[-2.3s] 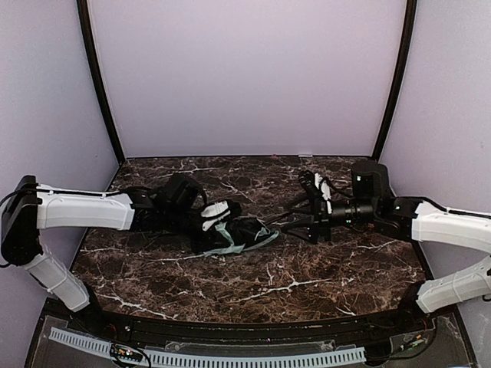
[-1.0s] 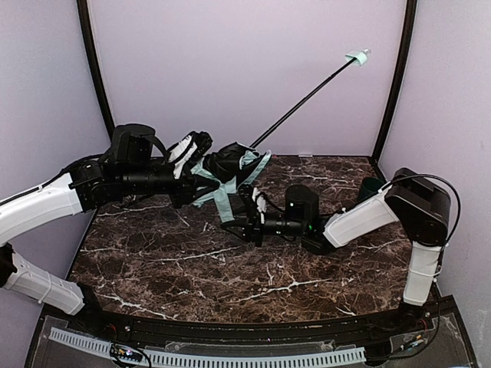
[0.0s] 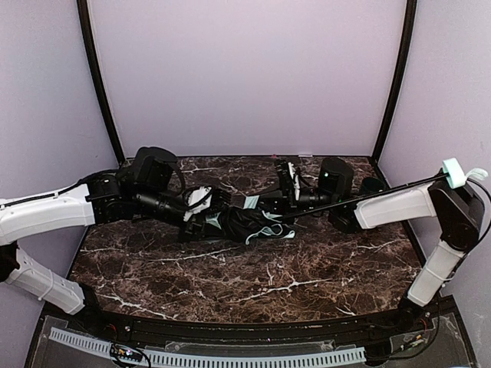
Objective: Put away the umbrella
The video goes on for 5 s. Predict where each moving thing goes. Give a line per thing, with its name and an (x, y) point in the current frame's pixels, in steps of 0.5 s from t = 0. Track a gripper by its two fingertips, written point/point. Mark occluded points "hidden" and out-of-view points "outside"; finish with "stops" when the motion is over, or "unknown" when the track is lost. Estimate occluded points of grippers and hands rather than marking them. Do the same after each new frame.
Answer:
mint and black folding umbrella: (265, 219) (267, 237) (264, 243) (260, 265) (251, 257) (259, 262) (265, 266) stops
left gripper: (222, 233)/(227, 221) (235, 247)/(238, 233) (226, 250)/(228, 236) (238, 270)/(243, 257) (237, 266)/(243, 253) (242, 272)/(250, 259) stops
right gripper: (257, 202)/(259, 199) (258, 210)/(259, 206) (254, 209)/(256, 205) (253, 227)/(254, 224) (239, 227)/(241, 223) (245, 243)/(247, 238) (258, 225)/(265, 223) (261, 243)/(268, 218) (260, 253)/(264, 231) (272, 259)/(278, 238) (262, 266)/(267, 251)

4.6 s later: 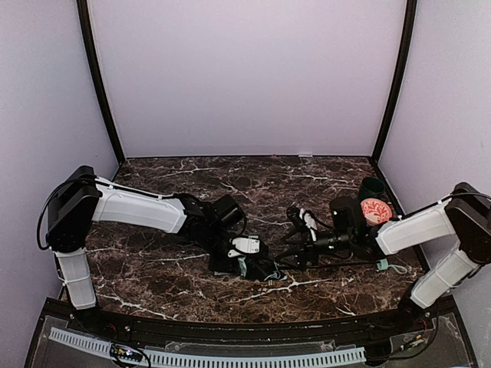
mint and black folding umbrella: (265, 266) (265, 267) (263, 270) (263, 270) (263, 269) (262, 269) (262, 268) (262, 268) (262, 267) (262, 262) (263, 256)
left gripper: (240, 273)/(246, 259) (240, 274)/(246, 260) (230, 283)/(236, 264) (220, 289)/(228, 265) (229, 285)/(235, 264) (237, 281)/(241, 264) (239, 280)/(243, 264) (239, 280)/(243, 264) (240, 278)/(244, 262) (242, 273)/(246, 257) (241, 266)/(245, 251)
right gripper: (275, 261)/(282, 240) (257, 268)/(262, 254) (254, 270)/(259, 257) (255, 265)/(259, 252) (261, 251)/(266, 238) (268, 236)/(273, 224) (261, 233)/(265, 225) (253, 237)/(256, 232) (251, 239)/(253, 236) (242, 229)/(243, 226) (238, 225)/(240, 222)

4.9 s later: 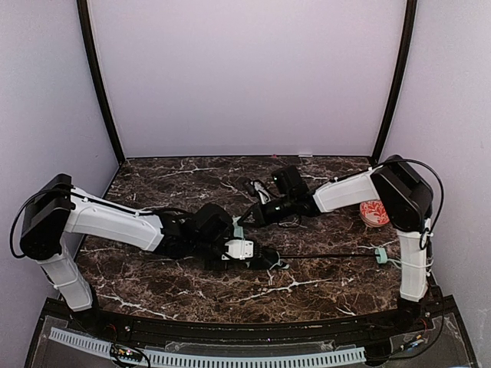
mint and black folding umbrella: (262, 256) (266, 253) (268, 257) (268, 260) (265, 261) (266, 262) (269, 265) (267, 270) (264, 271) stops
left gripper: (240, 266)/(245, 251) (244, 263)/(250, 248) (248, 269)/(254, 252) (248, 272)/(254, 254) (242, 273)/(249, 255) (243, 273)/(249, 256) (246, 278)/(252, 261) (245, 277)/(251, 260) (232, 277)/(235, 256) stops
right gripper: (237, 224)/(239, 221) (245, 232)/(247, 228) (251, 242)/(253, 239) (253, 248)/(255, 245) (252, 249)/(254, 246) (248, 249)/(251, 246) (247, 255)/(249, 251) (244, 260)/(246, 256) (242, 262)/(244, 259) (242, 260)/(244, 257) (242, 257)/(244, 254)

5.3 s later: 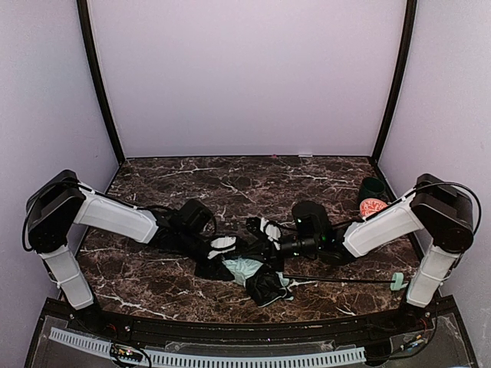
mint and black folding umbrella: (267, 276) (268, 272) (267, 264) (267, 260) (267, 264) (265, 264) (264, 261) (261, 254) (258, 247) (257, 243) (257, 239)
left gripper: (233, 278)/(239, 260) (236, 278)/(241, 259) (238, 273)/(244, 256) (240, 271)/(246, 255) (239, 271)/(244, 256) (234, 268)/(240, 257) (232, 264)/(237, 257) (228, 255)/(234, 246) (224, 245)/(231, 234) (221, 242)/(229, 231) (217, 241)/(224, 228)
right gripper: (240, 255)/(242, 251) (246, 245)/(248, 242) (252, 241)/(254, 238) (248, 248)/(251, 244) (235, 264)/(239, 258) (230, 271)/(233, 264) (229, 272)/(232, 265) (238, 252)/(243, 238) (248, 231)/(254, 210) (238, 243)/(242, 223) (230, 243)/(235, 226)

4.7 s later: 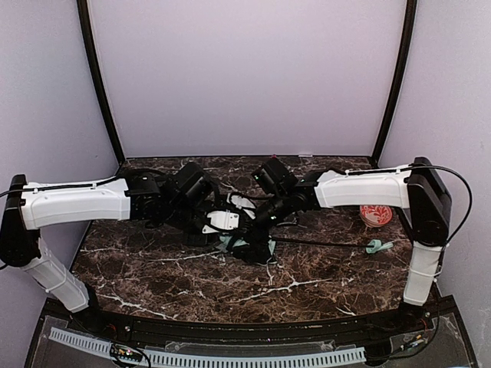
mint and black folding umbrella: (256, 242) (257, 236) (280, 120) (299, 99) (295, 191) (303, 201) (283, 224) (271, 232) (272, 233) (276, 233) (278, 232)
left gripper: (220, 242)/(228, 231) (215, 240)/(221, 225) (208, 201)/(202, 199) (209, 192)/(200, 193) (211, 196)/(202, 196) (211, 198)/(202, 198) (210, 197)/(201, 197) (211, 199)/(202, 199) (211, 201)/(202, 201) stops
right gripper: (231, 252)/(232, 235) (229, 236)/(237, 217) (263, 108)/(274, 100) (291, 87)/(304, 84) (282, 188)/(296, 183) (286, 194)/(297, 191) (245, 212)/(255, 205) (246, 214)/(259, 216) (256, 218)/(268, 218) (268, 223)/(276, 218) (283, 217)/(290, 209)

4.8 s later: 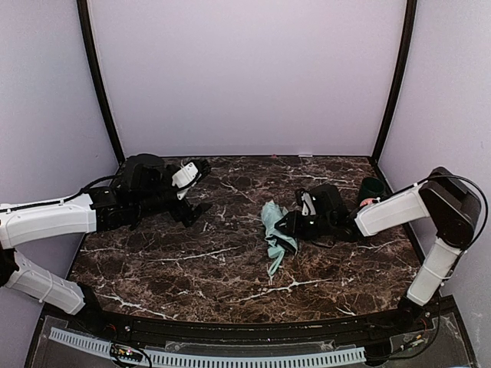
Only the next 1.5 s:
left gripper: (212, 205)/(203, 204) (203, 199)/(195, 197) (195, 192)/(187, 190) (174, 179)/(168, 177)
right gripper: (275, 226)/(282, 218) (299, 199)/(307, 193) (324, 172)/(331, 167) (357, 154)/(365, 151)

